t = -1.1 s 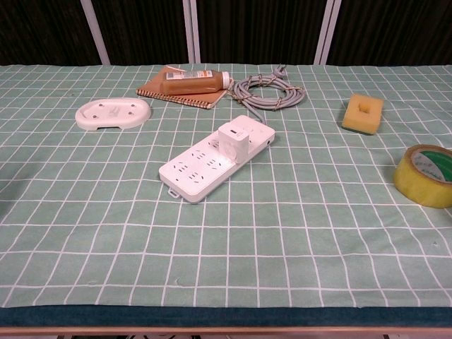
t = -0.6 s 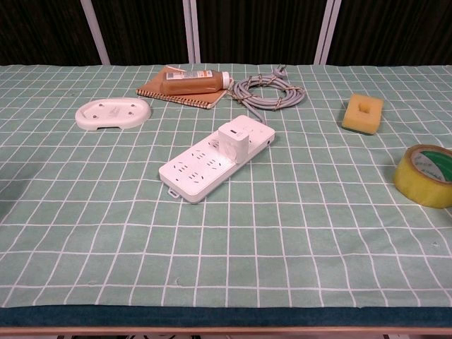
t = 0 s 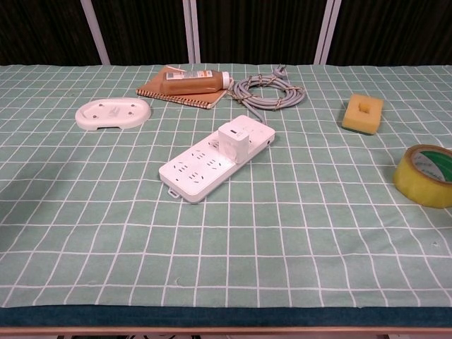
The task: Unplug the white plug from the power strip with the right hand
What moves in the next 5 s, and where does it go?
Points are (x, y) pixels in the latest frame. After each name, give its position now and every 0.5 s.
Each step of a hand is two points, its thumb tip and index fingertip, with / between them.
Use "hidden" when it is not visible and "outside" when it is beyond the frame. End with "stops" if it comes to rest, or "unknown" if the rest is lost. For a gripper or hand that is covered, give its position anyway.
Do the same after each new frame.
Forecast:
left robot hand: outside (4, 119)/(47, 59) (133, 157)/(179, 119) (162, 178)/(203, 146) (169, 192)/(205, 166) (173, 193)/(208, 169) (172, 196)/(207, 171) stops
right robot hand: outside outside (379, 121)/(317, 11) (319, 125)/(255, 28) (277, 142)/(214, 59) (260, 155)/(203, 84) (256, 160)/(201, 96) (261, 168)/(216, 120) (251, 167)/(218, 132) (245, 164)/(218, 136) (244, 162)/(223, 141)

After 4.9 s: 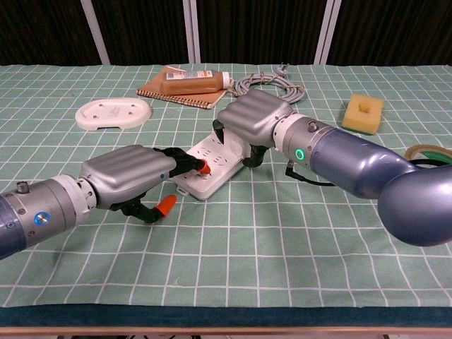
white plug: (238, 140) (239, 139) (240, 138) (241, 138) (242, 138) (244, 139) (242, 133) (244, 115) (265, 96) (307, 109) (312, 169)
white power strip: (223, 155) (223, 155) (224, 156) (225, 157) (226, 157) (228, 158) (230, 159) stops
coiled grey cord: (268, 90) (268, 90) (270, 90) (272, 90) (273, 91) (276, 91) stops
left robot hand: (174, 197)/(209, 172) (175, 198)/(210, 173) (177, 200)/(211, 175) (178, 201)/(212, 176) (179, 201)/(213, 176) (182, 199)/(216, 175) (181, 200)/(216, 175) (179, 187)/(213, 158) (171, 149)/(200, 110) (121, 107)/(143, 48) (36, 116)/(54, 43)
right robot hand: (244, 162)/(222, 141) (244, 162)/(223, 141) (245, 161)/(225, 138) (248, 160)/(226, 136) (249, 160)/(227, 134) (252, 160)/(229, 136) (250, 155)/(226, 131) (251, 138)/(227, 112) (271, 120)/(247, 90) (323, 119)/(295, 79) (368, 124)/(333, 54)

